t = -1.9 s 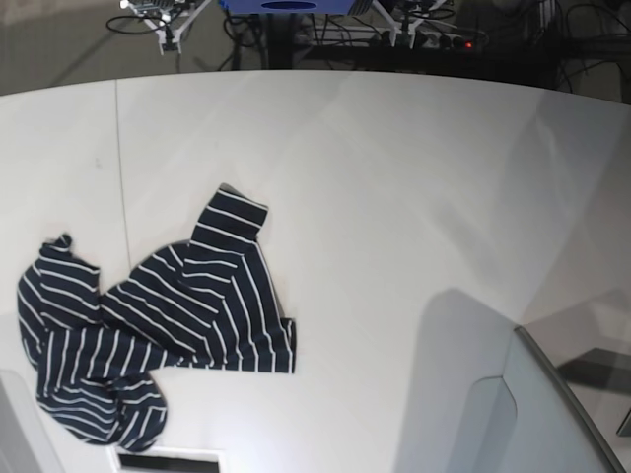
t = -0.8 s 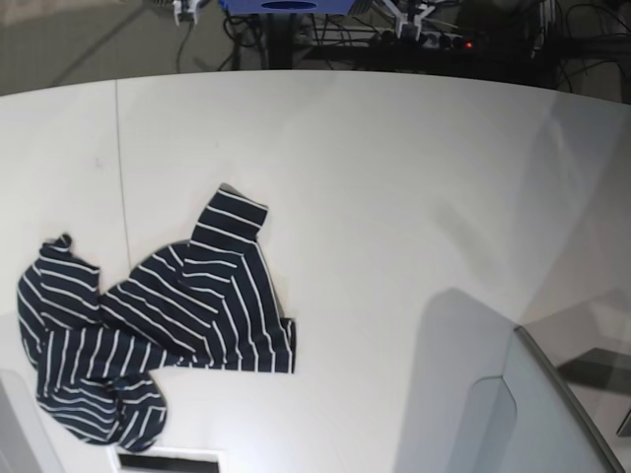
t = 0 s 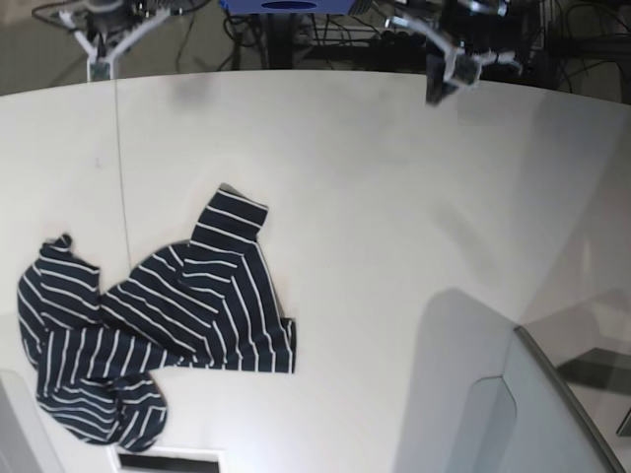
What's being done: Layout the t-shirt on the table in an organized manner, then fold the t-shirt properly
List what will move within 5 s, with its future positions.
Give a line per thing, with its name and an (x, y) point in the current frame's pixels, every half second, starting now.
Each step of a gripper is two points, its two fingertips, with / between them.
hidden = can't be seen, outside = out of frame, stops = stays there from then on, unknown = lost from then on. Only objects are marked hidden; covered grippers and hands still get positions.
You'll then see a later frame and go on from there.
robot's left gripper: (436, 92)/(435, 92) (350, 197)/(349, 197) (317, 171)/(308, 165) (261, 202)/(229, 172) (302, 271)/(262, 259) (254, 269)/(217, 255) (257, 253)/(220, 240) (242, 253)/(214, 243) (240, 249)/(217, 242) (244, 242)/(222, 235) (234, 231)/(233, 231)
robot's right gripper: (133, 48)/(133, 48) (140, 180)/(114, 177) (155, 157)/(112, 163) (136, 154)/(94, 157) (137, 154)/(95, 157) (137, 155)/(95, 158) (137, 154)/(95, 157) (143, 139)/(102, 142) (144, 145)/(103, 147) stops

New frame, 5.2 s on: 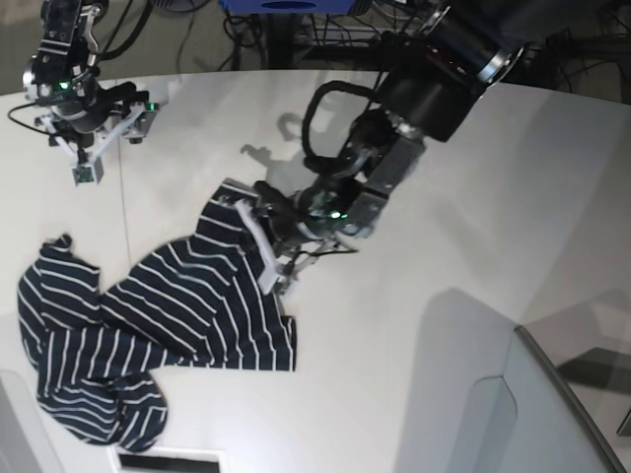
navy white-striped t-shirt: (158, 320) (211, 303) (228, 295) (245, 288) (241, 283) (237, 278) (238, 265) (256, 221) (246, 248) (245, 298) (268, 365)
robot's left gripper: (249, 241)/(247, 240) (363, 205)/(362, 204) (400, 183)/(399, 182) (397, 172)/(396, 172) (397, 172)/(396, 171) (400, 186)/(399, 186) (426, 176)/(425, 175) (447, 164)/(445, 163) (441, 266)/(439, 265) (458, 365)/(457, 365) (465, 459)/(464, 458)
robot's right gripper: (144, 145)/(103, 148) (147, 146)/(105, 150) (197, 159)/(155, 170) (186, 181)/(145, 187) (167, 180)/(163, 180) (95, 190)/(94, 191) (63, 146)/(61, 146) (59, 107)/(58, 108) (7, 251)/(5, 251) (14, 360)/(12, 360) (32, 464)/(31, 465)

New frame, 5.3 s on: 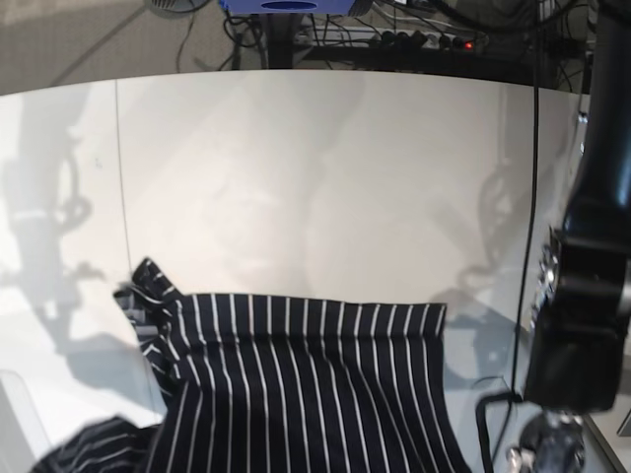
navy white-striped t-shirt: (281, 406) (270, 416) (258, 423) (243, 420) (234, 380) (279, 345) (305, 328) (312, 323) (308, 318) (293, 291) (290, 261)
robot's left gripper: outside outside outside outside (457, 453)/(456, 452) (440, 239)/(439, 238) (478, 179)/(478, 178) (478, 175)/(477, 175) (478, 177)/(477, 176) (479, 178)/(478, 177) (529, 211)/(528, 211)
robot's right gripper: outside outside outside outside outside (67, 290)/(66, 290) (172, 313)/(144, 319) (199, 286)/(164, 289) (174, 290)/(174, 290) (140, 206)/(139, 206) (127, 156)/(127, 156)

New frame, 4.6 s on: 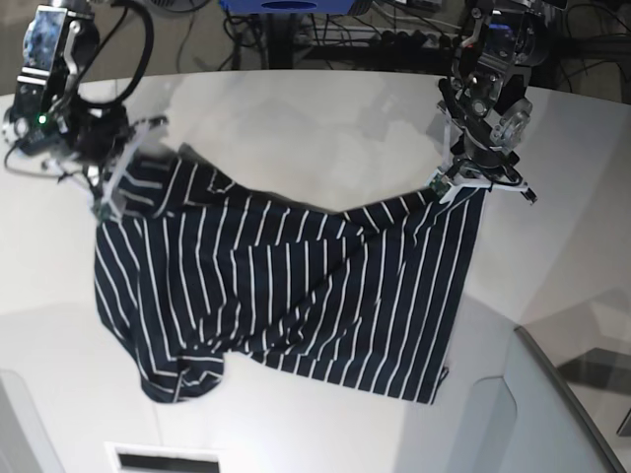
navy white-striped t-shirt: (289, 285) (291, 255) (294, 240) (296, 238) (297, 238) (298, 238) (284, 223) (281, 218) (288, 217) (291, 218) (287, 223)
robot's left gripper: (480, 179)/(479, 178) (527, 207)/(526, 206) (516, 163)/(515, 162) (574, 194)/(539, 168) (528, 204)/(505, 193) (510, 197)/(509, 197) (511, 194)/(511, 194) (515, 216)/(515, 216) (485, 188)/(485, 188) (472, 124)/(472, 124) (484, 192)/(484, 192)
robot's right gripper: (142, 178)/(142, 178) (129, 148)/(129, 148) (143, 106)/(136, 108) (148, 186)/(116, 196) (138, 211)/(112, 210) (121, 203)/(119, 202) (73, 171)/(71, 171) (58, 197)/(56, 197) (80, 173)/(60, 169) (141, 259)/(139, 259) (110, 236)/(110, 236)

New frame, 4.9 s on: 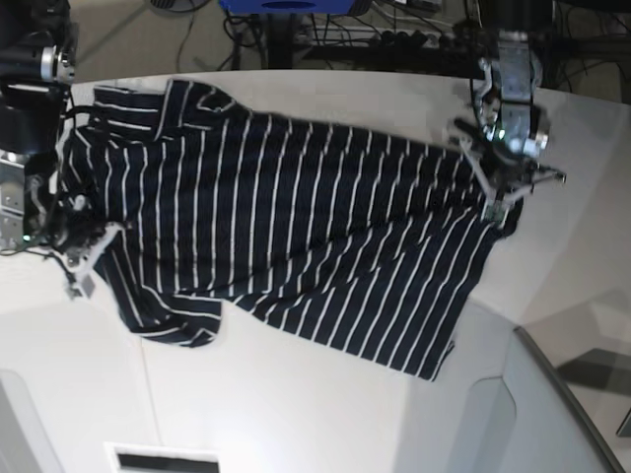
navy white-striped t-shirt: (290, 223) (274, 225) (259, 227) (250, 229) (251, 230) (260, 232) (317, 247) (339, 276) (331, 282) stops
robot's left gripper: (488, 169)/(488, 169) (449, 278)/(449, 278) (411, 343)/(411, 343) (388, 305)/(388, 305) (255, 182)/(255, 182) (265, 161)/(265, 161) (385, 223)/(384, 223) (415, 269)/(415, 268) (396, 322)/(396, 322) (458, 223)/(458, 223) (430, 120)/(430, 120)
robot's right gripper: (119, 242)/(118, 242) (106, 191)/(106, 191) (170, 164)/(170, 164) (140, 232)/(140, 232) (144, 217)/(143, 217) (147, 207)/(147, 207) (211, 198)/(211, 198) (240, 225)/(240, 225) (214, 265)/(214, 265) (106, 234)/(105, 234) (178, 223)/(148, 219)

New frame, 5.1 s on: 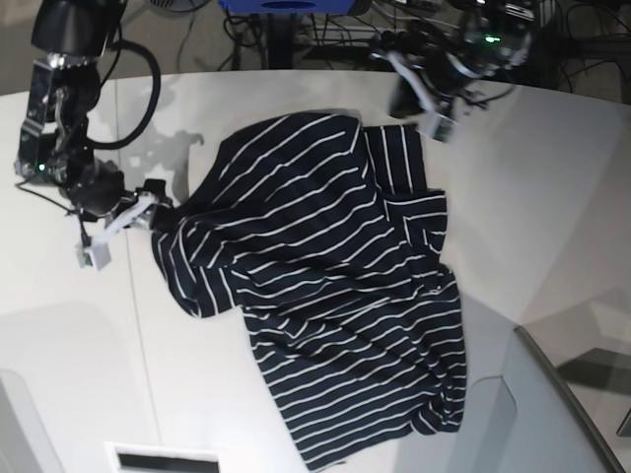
robot's left gripper: (400, 115)/(400, 115) (310, 111)/(309, 111) (310, 110)/(310, 110) (297, 91)/(297, 91) (275, 96)/(264, 90) (267, 108)/(250, 96) (289, 157)/(281, 136) (277, 148)/(278, 126) (275, 123)/(277, 101) (279, 125)/(282, 92) (285, 128)/(289, 98)
robot's right gripper: (176, 231)/(146, 227) (162, 243)/(136, 235) (177, 249)/(151, 241) (179, 260)/(159, 251) (170, 244)/(168, 243) (168, 239)/(166, 238) (162, 239)/(160, 238) stops

